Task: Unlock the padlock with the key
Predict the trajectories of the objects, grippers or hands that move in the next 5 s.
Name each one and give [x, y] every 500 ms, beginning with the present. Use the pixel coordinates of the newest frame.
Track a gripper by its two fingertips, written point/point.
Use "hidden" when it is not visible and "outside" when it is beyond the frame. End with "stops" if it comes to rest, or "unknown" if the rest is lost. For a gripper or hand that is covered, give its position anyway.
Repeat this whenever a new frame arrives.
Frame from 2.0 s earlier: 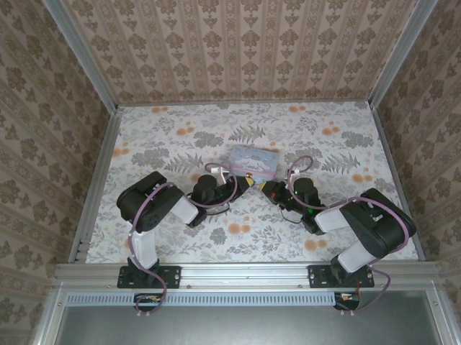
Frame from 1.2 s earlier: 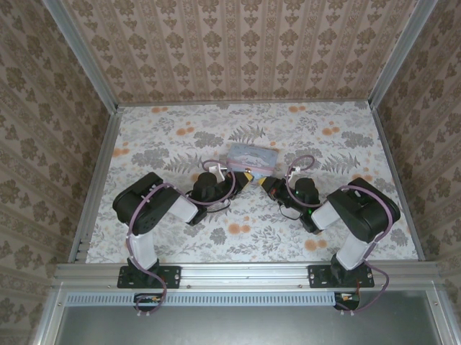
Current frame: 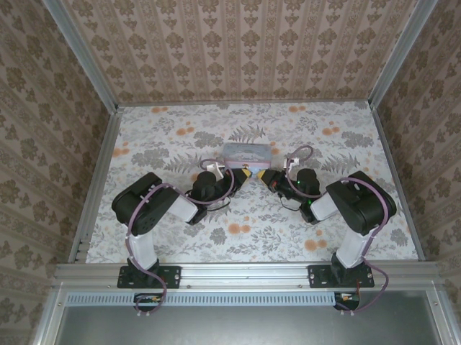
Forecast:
light blue tin box: [247, 160] [247, 159] [247, 159] [246, 158] [244, 158] [243, 157] [243, 157] [242, 157] [238, 156] [240, 158] [243, 160]
robot's right gripper: [258, 174]/[258, 174] [258, 173]/[258, 173] [258, 173]/[258, 173] [257, 173]/[257, 173] [256, 171]/[256, 172] [255, 168]/[255, 169] [253, 169]/[253, 170] [251, 169]/[251, 170] [248, 170]/[248, 171] [248, 171]/[251, 179] [251, 177]/[256, 184]

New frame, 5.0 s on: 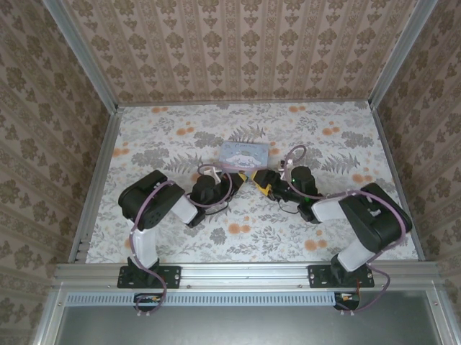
robot's right gripper: [251, 177]/[256, 184] [251, 189]/[263, 187] [247, 198]/[256, 192] [247, 190]/[254, 185] [250, 186]/[253, 184] [250, 187]/[252, 186] [257, 180]/[266, 179] [251, 187]/[259, 186] [248, 192]/[256, 187] [247, 188]/[254, 184] [249, 185]/[250, 185]

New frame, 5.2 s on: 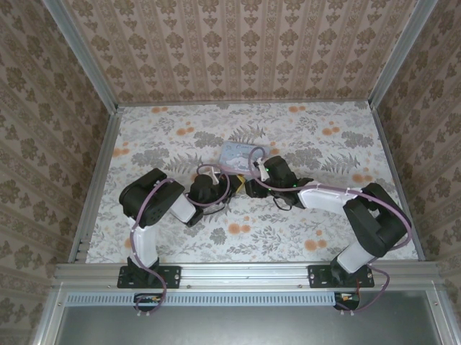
robot's left gripper: [243, 182]/[243, 181] [241, 186]/[243, 182] [240, 186]/[243, 179] [229, 172]/[236, 165] [193, 155]/[213, 149] [185, 157]/[206, 151] [185, 157]/[206, 151] [199, 156]/[222, 153] [205, 164]/[228, 164] stops
robot's right gripper: [247, 187]/[257, 184] [250, 182]/[259, 183] [251, 165]/[260, 168] [255, 175]/[263, 178] [247, 178]/[255, 180] [242, 178]/[249, 179] [246, 179]/[246, 179] [247, 180]/[248, 180] [249, 182]/[251, 183] stops

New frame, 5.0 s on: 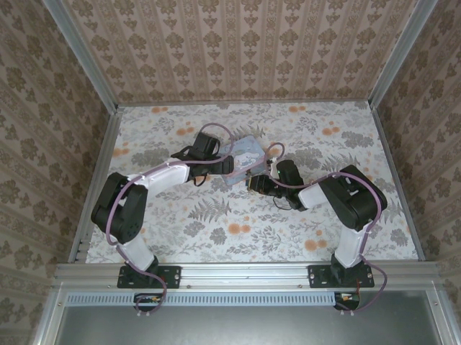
small blue padlock: [248, 180] [247, 180] [247, 180] [248, 180] [251, 175] [258, 170] [278, 176] [296, 183] stops
small silver key: [249, 188] [247, 188] [246, 188] [246, 187] [249, 182] [256, 176] [274, 181] [291, 188] stops
robot's left gripper: [205, 164]/[228, 164] [206, 164]/[229, 164] [206, 164]/[229, 164] [208, 164]/[231, 165] [209, 164]/[233, 164] [211, 163]/[234, 164] [210, 165]/[233, 166] [194, 151]/[217, 148] [140, 145]/[167, 139] [124, 165]/[151, 160] [137, 169]/[162, 167]
robot's right gripper: [249, 183]/[253, 184] [248, 183]/[251, 183] [249, 183]/[249, 183] [250, 182]/[250, 183] [254, 178]/[254, 178] [261, 167]/[262, 167] [279, 177]/[279, 177] [306, 174]/[313, 185] [323, 145]/[340, 159] [331, 152]/[355, 162] [317, 158]/[341, 162]

